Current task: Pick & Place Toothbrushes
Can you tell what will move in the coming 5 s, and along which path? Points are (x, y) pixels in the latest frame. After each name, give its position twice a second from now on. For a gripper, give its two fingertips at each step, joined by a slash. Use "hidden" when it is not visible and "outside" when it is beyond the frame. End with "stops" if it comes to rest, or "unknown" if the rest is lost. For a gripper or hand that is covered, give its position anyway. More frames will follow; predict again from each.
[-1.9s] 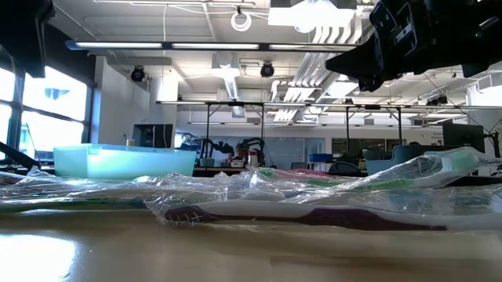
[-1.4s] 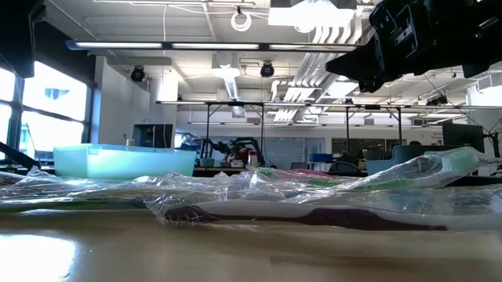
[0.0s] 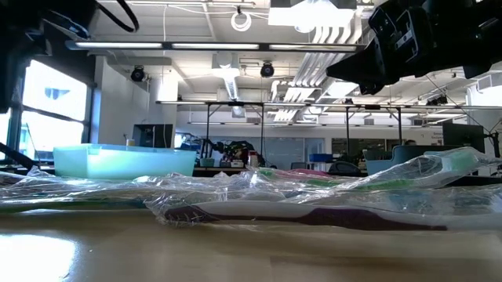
robot's left gripper: outside outside outside (89, 98)/(89, 98) (152, 118)/(152, 118) (165, 153)/(165, 153) (150, 156)/(150, 156) (148, 129)/(148, 129) (136, 116)/(136, 116) (143, 93)/(143, 93) (147, 111)/(147, 111)
robot's right gripper: (326, 72)/(326, 72) (326, 72)/(326, 72) (326, 72)/(326, 72) (326, 72)/(326, 72) (323, 76)/(323, 76) (325, 90)/(325, 90) (324, 91)/(324, 91) (324, 94)/(324, 94) (324, 91)/(324, 91) (323, 85)/(323, 85) (325, 83)/(325, 83)

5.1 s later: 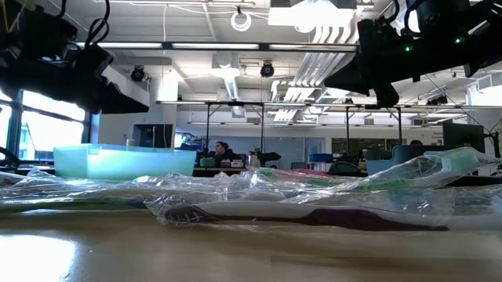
light green wrapped toothbrush: (394, 181) (394, 181) (394, 181) (394, 181) (394, 181) (394, 181) (391, 181) (383, 183) (376, 184) (371, 184) (371, 184)
robot's right gripper: (325, 83)/(325, 83) (314, 59)/(314, 59) (263, 57)/(263, 57) (270, 72)/(270, 72) (291, 98)/(291, 98) (307, 145)/(314, 152) (310, 165)/(319, 171) (310, 196)/(321, 200) (308, 196)/(322, 200) (301, 192)/(320, 198) (298, 177)/(316, 187)

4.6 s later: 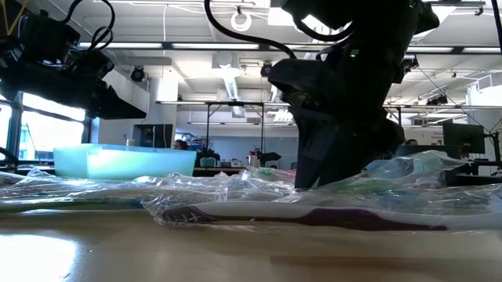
blue wrapped toothbrush: (334, 192) (334, 192) (334, 192) (332, 187) (329, 183) (326, 179) (307, 121) (302, 101) (305, 84) (341, 79) (369, 91)
light green wrapped toothbrush: (371, 184) (371, 184) (371, 184) (371, 180) (372, 176) (372, 172) (327, 148) (336, 180) (344, 205) stops
purple and white wrapped toothbrush: (329, 215) (329, 215) (329, 215) (329, 216) (328, 216) (328, 216) (326, 217) (321, 219) (317, 221) stops
robot's right gripper: (299, 192)/(318, 197) (297, 171)/(315, 182) (297, 178)/(314, 187) (300, 204)/(317, 209) (308, 208)/(310, 209) (297, 179)/(297, 179) (282, 111)/(282, 111) (283, 96)/(283, 96) (297, 80)/(297, 80) (337, 74)/(337, 74) (370, 93)/(371, 93)

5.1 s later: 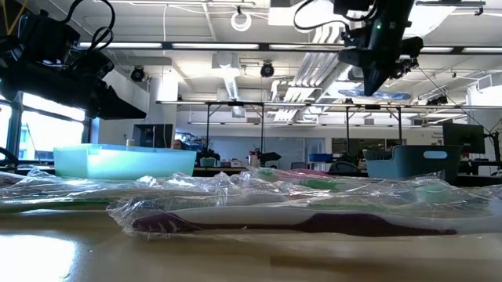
blue wrapped toothbrush: (374, 95) (380, 100) (383, 105) (396, 122) (396, 135) hidden hidden hidden hidden hidden hidden
robot's right gripper: (372, 94)/(372, 94) (380, 99)/(380, 99) (383, 101)/(384, 101) (402, 121)/(402, 121) (403, 134)/(404, 134) (398, 141)/(406, 139) (395, 135)/(396, 135) (355, 115)/(355, 115) (310, 99)/(310, 99) (290, 126)/(290, 126) (276, 123)/(276, 123)

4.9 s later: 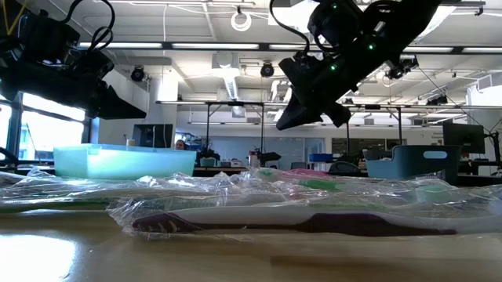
robot's right gripper: (278, 125)/(278, 125) (276, 123)/(276, 123) (276, 122)/(276, 122) (276, 121)/(276, 121) (276, 121)/(276, 121) (275, 118)/(275, 118) (267, 84)/(267, 84) (274, 67)/(274, 67) (298, 80)/(298, 80) (298, 81)/(303, 85) (335, 133)/(347, 140)

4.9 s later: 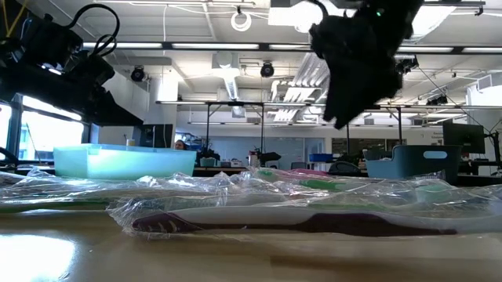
green and white wrapped toothbrush: (339, 185) (339, 185) (339, 185) (339, 185) (339, 185) (339, 185) (338, 185) (336, 185) (327, 147) (296, 102) (268, 74)
robot's right gripper: (328, 122)/(339, 129) (341, 145)/(351, 152) (332, 141)/(342, 148) (330, 140)/(341, 147) (325, 169)/(335, 173) (333, 201)/(343, 201) (336, 200)/(340, 200) (335, 196)/(336, 196) (324, 152)/(325, 152) (297, 105)/(298, 106) (271, 84)/(272, 85)

